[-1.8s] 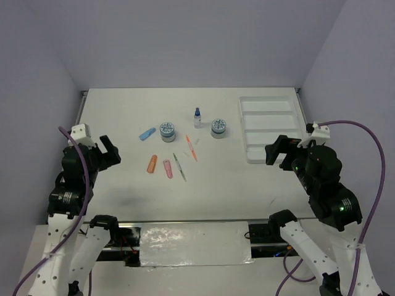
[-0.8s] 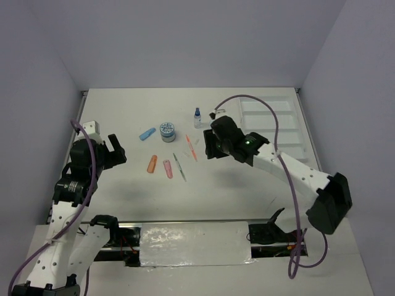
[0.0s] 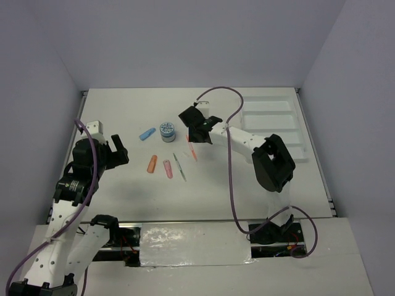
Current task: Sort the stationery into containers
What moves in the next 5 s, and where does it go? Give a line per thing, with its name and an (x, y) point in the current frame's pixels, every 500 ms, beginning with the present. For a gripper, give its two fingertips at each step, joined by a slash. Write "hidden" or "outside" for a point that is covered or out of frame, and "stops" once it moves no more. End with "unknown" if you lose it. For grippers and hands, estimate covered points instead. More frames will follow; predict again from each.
green pen: (180, 167) (180, 167) (180, 167) (180, 167) (180, 167) (180, 167) (180, 167) (180, 167) (180, 167) (180, 169) (195, 173)
robot's left gripper: (103, 155)/(125, 150) (106, 155)/(128, 151) (108, 155)/(130, 151) (109, 155)/(131, 152) (110, 155)/(132, 152) (163, 163)/(185, 162) (178, 166)/(194, 162) (173, 167)/(185, 163) (174, 167)/(181, 165) (176, 168)/(177, 168) (194, 167)/(195, 167)
robot's right gripper: (195, 137)/(203, 137) (197, 138)/(204, 139) (194, 138)/(201, 139) (197, 139)/(200, 140) (202, 146)/(202, 146) (220, 138)/(221, 138) (239, 142)/(240, 142) (238, 145)/(238, 145) (238, 145)/(238, 145) (234, 146)/(235, 146) (239, 132)/(239, 132)

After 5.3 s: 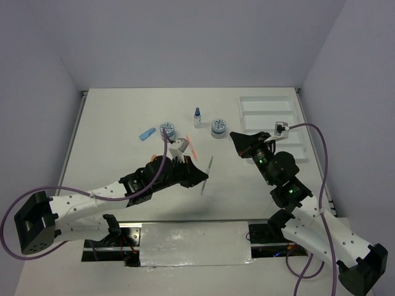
green pen: (207, 176) (216, 181) (216, 181) (215, 182) (215, 181) (214, 181) (215, 181) (215, 181) (214, 179) (214, 178) (213, 176)
clear pen cap: (230, 136) (225, 148) (225, 152) (223, 155) (222, 155) (222, 155) (223, 153) stops
robot's left gripper: (207, 175)/(207, 175) (216, 180)/(216, 180) (216, 180)/(216, 181) (215, 181)/(215, 181) (215, 180)/(215, 180) (214, 179)/(214, 180) (215, 180)/(215, 181) (215, 180)/(215, 180) (214, 178)/(214, 178) (213, 176)/(213, 176) (213, 174)/(213, 174)
robot's right gripper: (232, 132)/(232, 132) (226, 143)/(226, 143) (226, 146)/(227, 146) (224, 149)/(224, 149) (223, 151)/(223, 151) (223, 151)/(223, 151) (224, 147)/(224, 147) (223, 148)/(223, 148) stops

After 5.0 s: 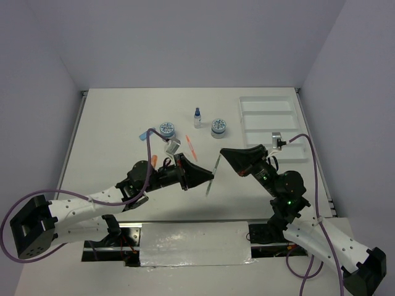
robot's left gripper: (213, 174)/(213, 174) (215, 172)/(215, 172) (215, 172)/(215, 172) (215, 173)/(215, 173) (215, 173)/(215, 173) (214, 169)/(214, 169) (213, 170)/(213, 170) (215, 173)/(217, 177) (216, 177)/(216, 178) (214, 181)/(215, 183) (213, 182)/(213, 183)
robot's right gripper: (221, 149)/(221, 149) (221, 149)/(221, 149) (220, 150)/(220, 150) (218, 154)/(219, 151) (213, 161)/(215, 155) (208, 166)/(210, 161) (208, 163)/(209, 162) (206, 163)/(207, 162) (202, 169)/(205, 158) (203, 158)/(207, 145) (205, 152)/(205, 152)

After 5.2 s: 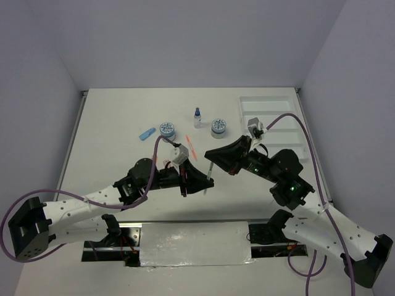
green pen: (209, 175) (206, 173) (201, 173) (191, 170) (195, 168) (203, 162) (237, 152) (275, 149) (272, 152) stops
clear pen cap: (214, 157) (213, 156) (209, 157) (194, 153) (198, 151) (206, 145) hidden hidden hidden hidden (285, 148)
robot's left gripper: (213, 181)/(214, 183) (209, 180)/(209, 181) (203, 177)/(203, 179) (196, 173)/(196, 175) (198, 177)/(198, 179) (201, 165)/(205, 177) (164, 164)/(183, 167) (148, 174)/(167, 177) (147, 175)/(166, 178) (146, 172)/(167, 169) (125, 165)/(148, 158)
robot's right gripper: (205, 153)/(205, 153) (208, 154)/(208, 154) (202, 152)/(203, 151) (198, 160)/(202, 155) (193, 162)/(199, 154) (193, 160)/(193, 160) (263, 135)/(264, 136) (281, 145)/(281, 146) (274, 139)/(281, 152) (251, 119)/(266, 131) (188, 146)/(204, 142)

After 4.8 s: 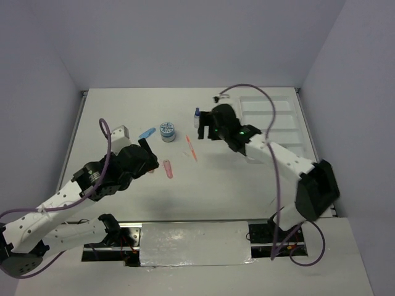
orange pen: (191, 148) (191, 148) (193, 147) (204, 152) (221, 161) (239, 169) (238, 171) (221, 178) (200, 183) (199, 174) (198, 171)
clear pen cap: (186, 154) (186, 154) (186, 154) (186, 154) (186, 154) (186, 154) hidden hidden (190, 145) (192, 143) (194, 145)
robot's left gripper: (133, 166)/(155, 157) (125, 168)/(148, 164) (130, 171)/(153, 170) (145, 168)/(167, 165) (176, 161)/(192, 153) (179, 156)/(189, 151) (182, 156)/(185, 154) (181, 155)/(182, 154) (190, 149)/(191, 148) (192, 145)/(193, 145) (194, 147)/(195, 147)
robot's right gripper: (200, 131)/(218, 131) (187, 148)/(201, 142) (190, 147)/(196, 144) (212, 151)/(212, 151) (238, 162)/(238, 162) (238, 168)/(238, 168) (237, 169)/(237, 169) (220, 183)/(220, 183) (198, 181)/(198, 181) (198, 171)/(198, 171) (198, 170)/(198, 170)

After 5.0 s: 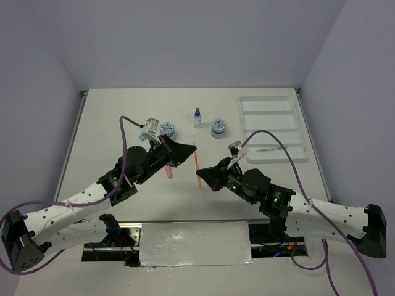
orange pen: (198, 171) (199, 172) (198, 172) (197, 172) (197, 171) (197, 169) (197, 166) (197, 162) (196, 157) (194, 157) (195, 166)
robot's left gripper: (194, 147)/(195, 147) (194, 147)/(195, 147) (193, 147)/(194, 147) (192, 145)/(192, 145) (192, 146)/(193, 146) (192, 148)/(193, 148) (194, 148)/(194, 148) (195, 145)/(195, 145) (190, 148)/(197, 152) (194, 149)/(196, 151) (197, 161)/(198, 163)
robot's right gripper: (198, 170)/(198, 170) (199, 170)/(199, 170) (198, 171)/(198, 171) (197, 172)/(197, 172) (197, 170)/(197, 170) (197, 169)/(197, 169) (197, 165)/(197, 165) (197, 159)/(197, 159) (195, 155)/(195, 155) (193, 155)/(193, 155) (192, 172)/(201, 157)

